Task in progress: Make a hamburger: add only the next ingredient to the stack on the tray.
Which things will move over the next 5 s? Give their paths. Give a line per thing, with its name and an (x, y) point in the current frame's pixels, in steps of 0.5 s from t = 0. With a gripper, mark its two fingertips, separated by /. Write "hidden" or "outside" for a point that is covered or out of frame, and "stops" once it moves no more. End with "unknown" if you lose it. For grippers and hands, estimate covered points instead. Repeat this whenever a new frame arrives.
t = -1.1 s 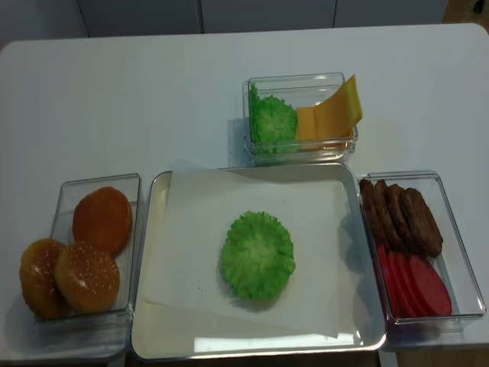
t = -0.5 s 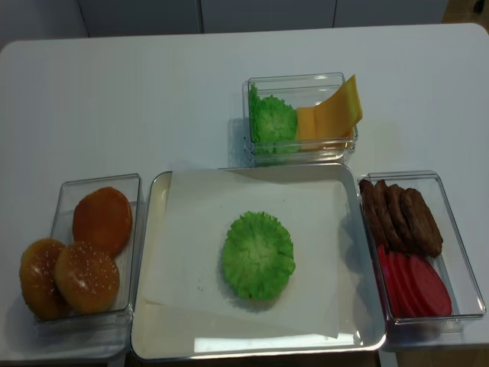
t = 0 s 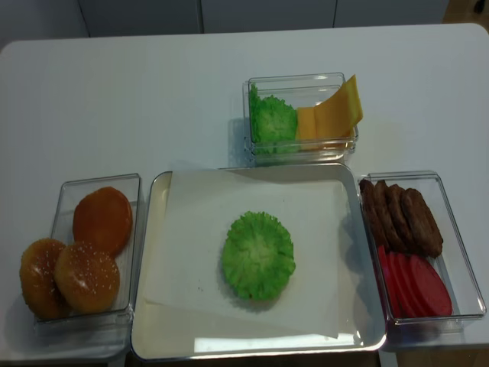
red tomato slice: (391, 281) (391, 281) (391, 281) (391, 281) (391, 281) (391, 281) (391, 281) (391, 280) (393, 276) (395, 248) (370, 202)
black robot gripper: outside outside outside outside (404, 225)/(431, 238) (381, 246)/(407, 255) (377, 266)/(399, 269) (381, 271)/(398, 272) (387, 266)/(397, 266) (392, 235)/(403, 235) (373, 194)/(383, 194)

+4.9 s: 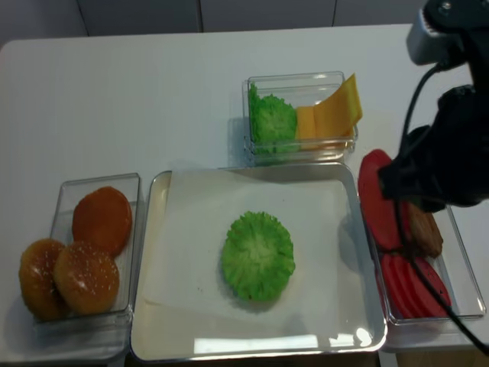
red tomato slice: (384, 200) (304, 216) (283, 215) (274, 214) (272, 224) (265, 237) (254, 254) stops
black robot gripper: (388, 190)/(399, 189) (294, 216)/(304, 218) (271, 219)/(281, 222) (262, 221)/(271, 224) (256, 230)/(265, 235) (246, 241)/(260, 251) (237, 233)/(256, 267) outside outside outside outside

